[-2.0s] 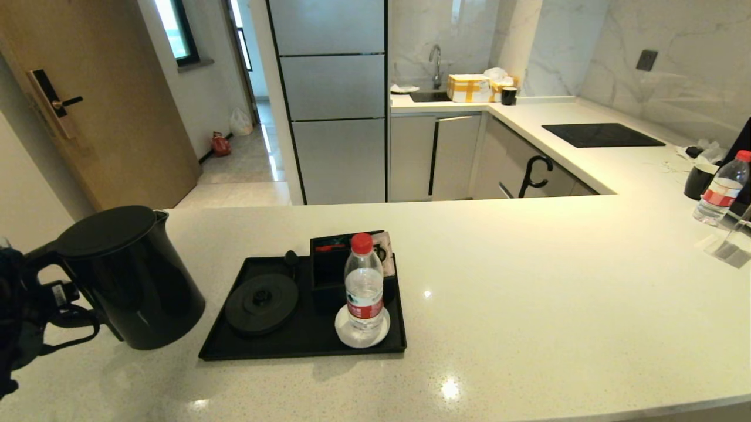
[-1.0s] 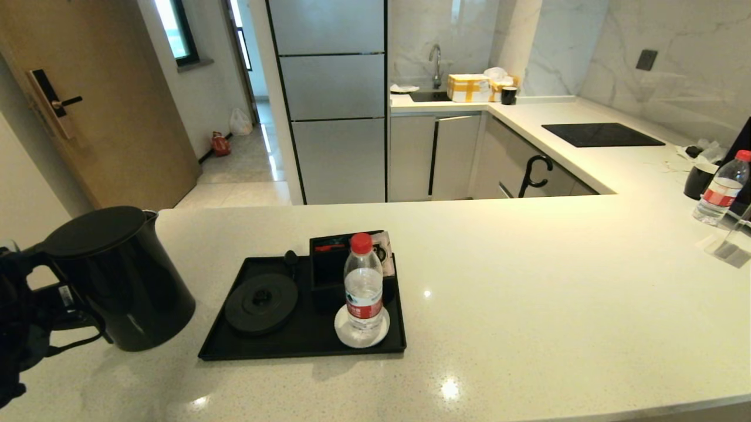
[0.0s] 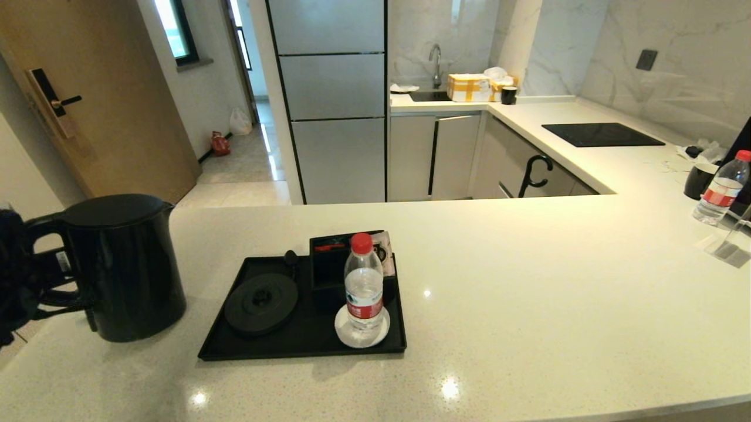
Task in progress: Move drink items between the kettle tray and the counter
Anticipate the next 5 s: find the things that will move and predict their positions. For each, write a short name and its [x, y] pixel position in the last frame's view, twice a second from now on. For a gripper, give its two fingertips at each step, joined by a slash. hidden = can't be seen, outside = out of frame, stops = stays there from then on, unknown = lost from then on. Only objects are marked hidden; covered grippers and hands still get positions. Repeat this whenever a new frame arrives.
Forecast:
black electric kettle: [116, 266] [151, 238] [210, 224] [235, 244] [229, 251] [233, 251] [236, 251] [238, 254] [236, 259] stops
robot's left gripper: [23, 262]/[43, 256] [70, 228]/[87, 223] [136, 204]/[151, 200] [165, 215]/[179, 213] [158, 224]/[172, 222] [165, 223]/[178, 221] [171, 230]/[184, 229] [176, 238]/[189, 237] [173, 248]/[186, 248] [170, 253]/[186, 252] [155, 256]/[199, 254]

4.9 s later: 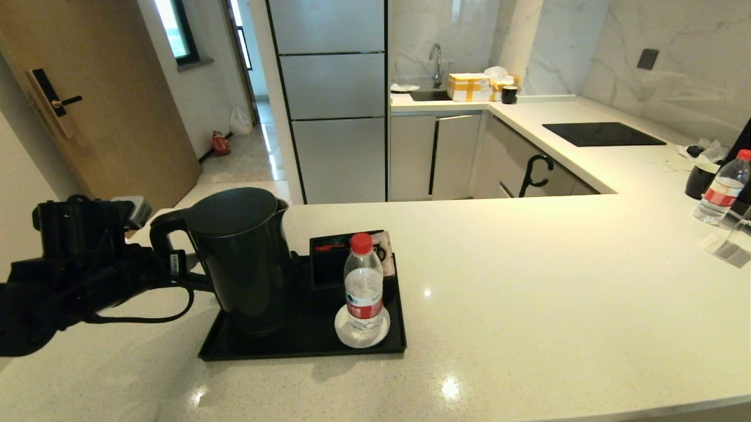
robot's left gripper: [158, 256]/[197, 254] [146, 260]/[200, 257] [116, 268]/[183, 264] [15, 298]/[82, 291] outside outside outside outside outside outside outside

